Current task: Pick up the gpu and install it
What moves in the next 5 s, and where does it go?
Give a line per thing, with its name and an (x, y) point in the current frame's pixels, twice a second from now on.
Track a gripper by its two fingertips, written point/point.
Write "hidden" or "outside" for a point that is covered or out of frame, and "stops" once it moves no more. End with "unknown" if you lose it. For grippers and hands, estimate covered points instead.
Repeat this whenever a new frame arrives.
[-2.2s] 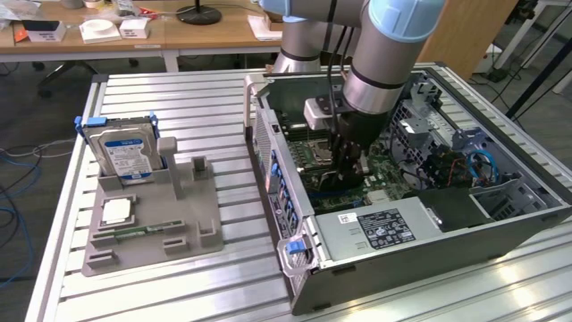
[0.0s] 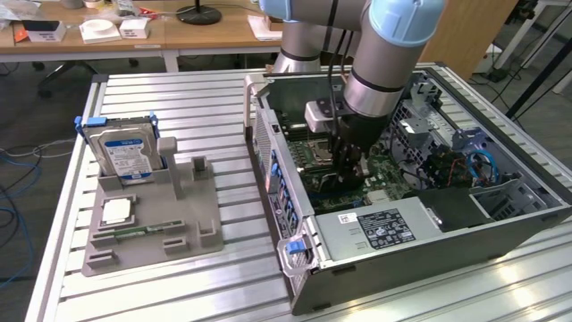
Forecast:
gripper: (334, 179)/(337, 186) (334, 180)/(337, 186) (334, 180)/(337, 186) (333, 179)/(337, 187) (332, 175)/(339, 190) (332, 171)/(340, 189) (335, 163)/(343, 181) (337, 163)/(343, 176) (338, 167)/(341, 173) (339, 171)/(340, 171) (338, 174)/(339, 174)

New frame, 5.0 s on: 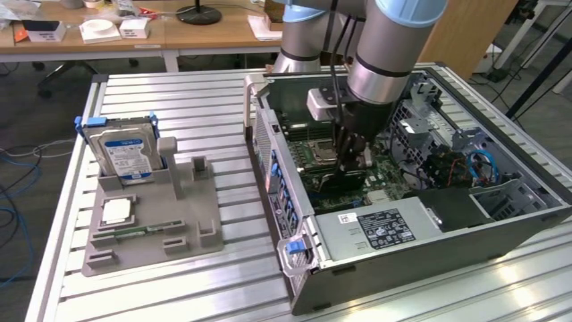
gripper: (338, 174)/(339, 174) (338, 175)/(338, 176) (339, 168)/(340, 168) (332, 166)/(332, 167) (321, 168)/(321, 168) (309, 169)/(309, 169) (307, 169)/(307, 169) (307, 169)/(307, 169) (307, 169)/(307, 169) (305, 168)/(305, 168) (300, 166)/(300, 166)

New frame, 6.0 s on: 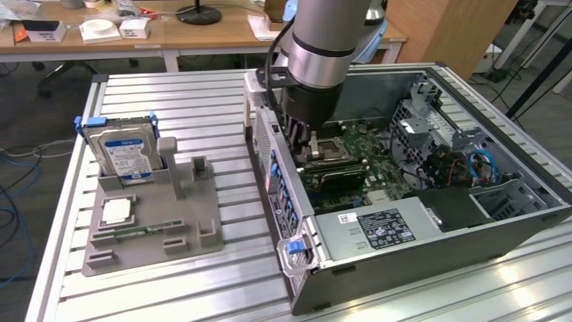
gripper: (292, 166)/(292, 167) (292, 164)/(293, 164) (293, 161)/(293, 161) (292, 162)/(292, 162) (292, 165)/(292, 165) (292, 167)/(292, 167) (301, 165)/(301, 166) (313, 163)/(314, 163) (325, 162)/(325, 163) (331, 167)/(331, 167) (338, 171)/(338, 171)

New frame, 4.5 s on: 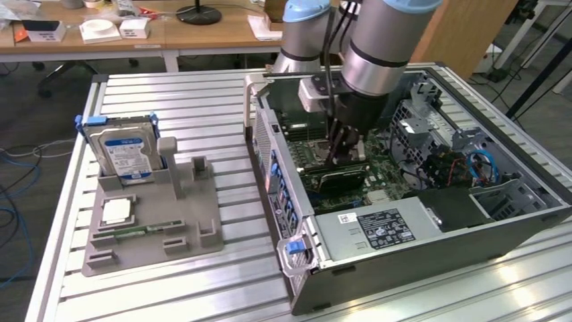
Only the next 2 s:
gripper: (331, 167)/(331, 167) (338, 171)/(338, 171) (343, 173)/(343, 173) stops

